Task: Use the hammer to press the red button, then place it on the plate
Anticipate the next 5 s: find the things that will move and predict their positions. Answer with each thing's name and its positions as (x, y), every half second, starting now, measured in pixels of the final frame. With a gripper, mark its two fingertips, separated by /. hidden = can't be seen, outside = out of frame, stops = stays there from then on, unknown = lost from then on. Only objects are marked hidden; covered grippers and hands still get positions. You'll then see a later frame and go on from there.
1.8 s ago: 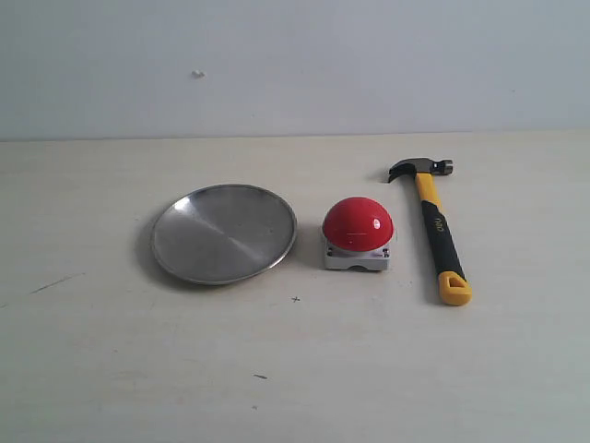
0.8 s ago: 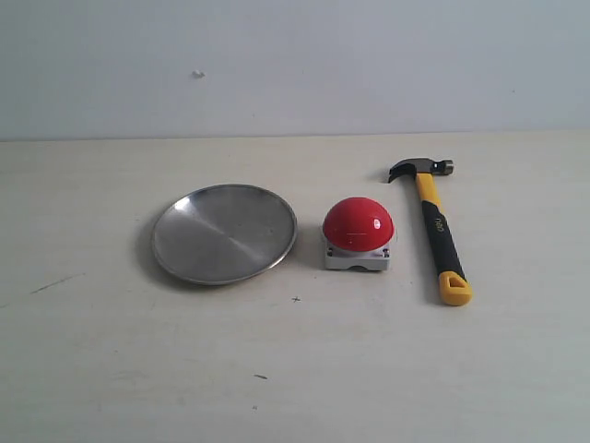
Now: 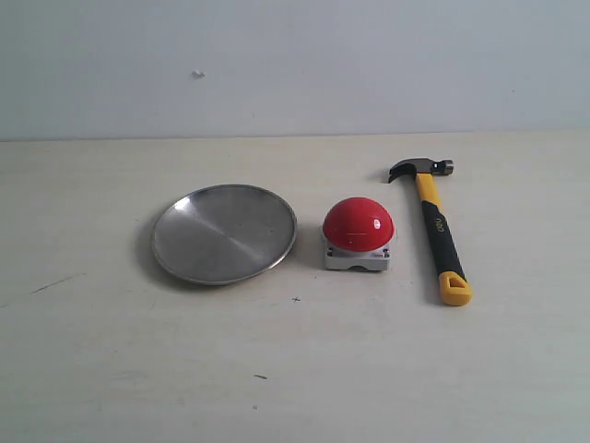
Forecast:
robot's right gripper: outside outside outside outside outside (509, 117)/(510, 117) (428, 162)/(457, 162) (430, 181)/(458, 179) (413, 188)/(447, 188) (411, 183)/(445, 183) (420, 188)/(454, 187)

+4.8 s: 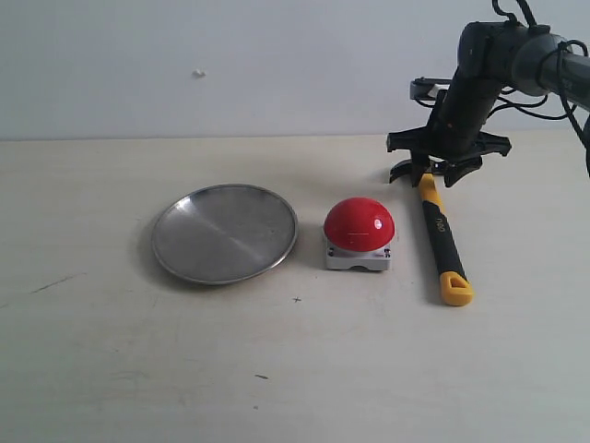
black and yellow claw hammer: (437, 226) (437, 226) (437, 226) (437, 226) (437, 226) (437, 225) (438, 222) (439, 218) (458, 212) (492, 233) (487, 277)
robot's right gripper: (412, 184)/(446, 185) (421, 193)/(455, 191) (410, 171)/(444, 171) (411, 176)/(444, 175) (410, 190)/(443, 189) (413, 193)/(440, 192) (416, 193)/(435, 192) (401, 182)/(420, 182) (417, 169)/(437, 168) (440, 180)/(463, 180) (438, 185)/(461, 189)

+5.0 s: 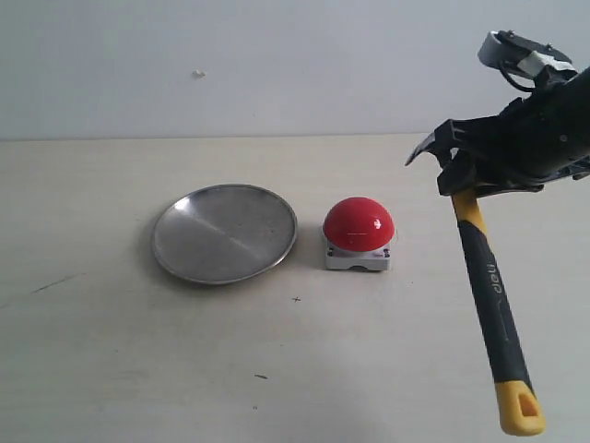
black and yellow claw hammer: (487, 277) (408, 274) (407, 281) (406, 255) (405, 230) (390, 209) (321, 204) (298, 205) stops
robot's left gripper: outside outside outside outside (30, 167)/(31, 167) (121, 201)/(121, 201) (208, 238)/(228, 247) (227, 240)/(262, 256) (257, 267)/(291, 286) (291, 273)/(324, 293) (296, 276)/(330, 291)
robot's right gripper: (438, 185)/(461, 189) (401, 161)/(419, 174) (393, 172)/(410, 182) (392, 167)/(409, 175) (405, 148)/(424, 155) (361, 122)/(384, 129) (317, 117)/(339, 128) (290, 120)/(314, 130) stops

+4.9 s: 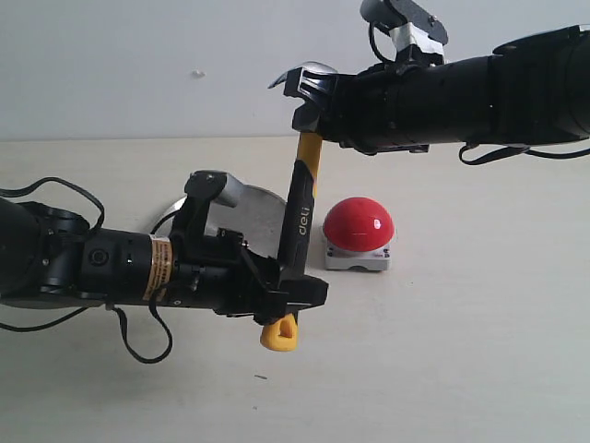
black and yellow claw hammer: (300, 203) (298, 203) (294, 198) (297, 200) (302, 204) (308, 211) (310, 180) (311, 140) (307, 142) (304, 144) (303, 146)
robot's left gripper: (295, 277)/(328, 294) (304, 271)/(326, 281) (305, 270)/(319, 275) (302, 272)/(317, 278) (303, 265)/(317, 270) (301, 265)/(316, 271) (298, 237)/(313, 243) (291, 212)/(307, 218) (290, 214)/(306, 221) (276, 214)/(293, 223) (276, 213)/(292, 222)
robot's right gripper: (294, 119)/(318, 129) (294, 119)/(317, 129) (293, 117)/(317, 128) (289, 127)/(322, 145) (300, 161)/(335, 174) (323, 166)/(368, 177) (497, 93)/(500, 93) outside outside outside outside

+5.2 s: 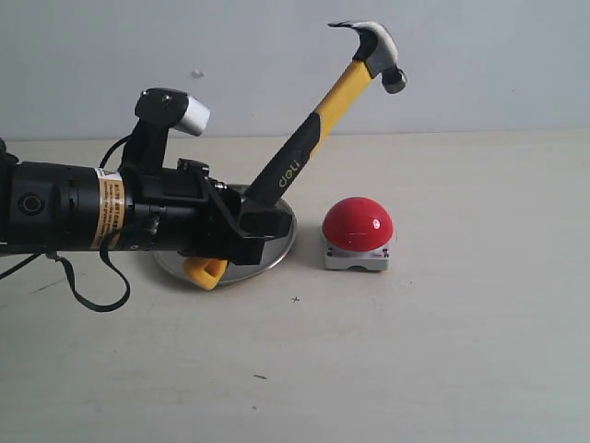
black and yellow claw hammer: (303, 147) (293, 166) (265, 170) (301, 174) (211, 154) (245, 197) (291, 167) (313, 177) (301, 247) (289, 92) (195, 119)
robot's left gripper: (276, 213)/(292, 221) (269, 241)/(285, 251) (241, 227)/(260, 234) (266, 229)/(287, 239) (171, 200)/(192, 214) (207, 245)/(229, 257) (278, 265)/(302, 276) (291, 154)/(317, 163) (272, 297)/(292, 309) (266, 152)/(290, 158) (126, 223)/(148, 224)

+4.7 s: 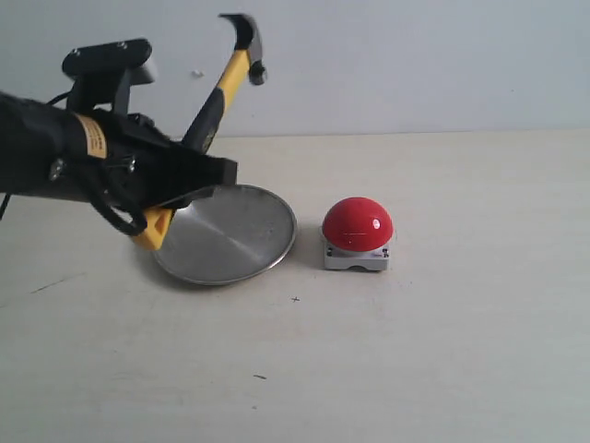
black and yellow claw hammer: (204, 127) (189, 114) (187, 120) (195, 167) (199, 206) (209, 209) (217, 212) (232, 214) (248, 215) stops
robot's left gripper: (196, 181)/(219, 181) (155, 205)/(175, 203) (191, 164)/(207, 157) (203, 219)/(219, 212) (204, 235)/(220, 227) (218, 247)/(233, 238) (223, 255)/(238, 246) (223, 256)/(247, 241) (223, 257)/(247, 241) (238, 219)/(240, 218) (282, 188)/(282, 188)

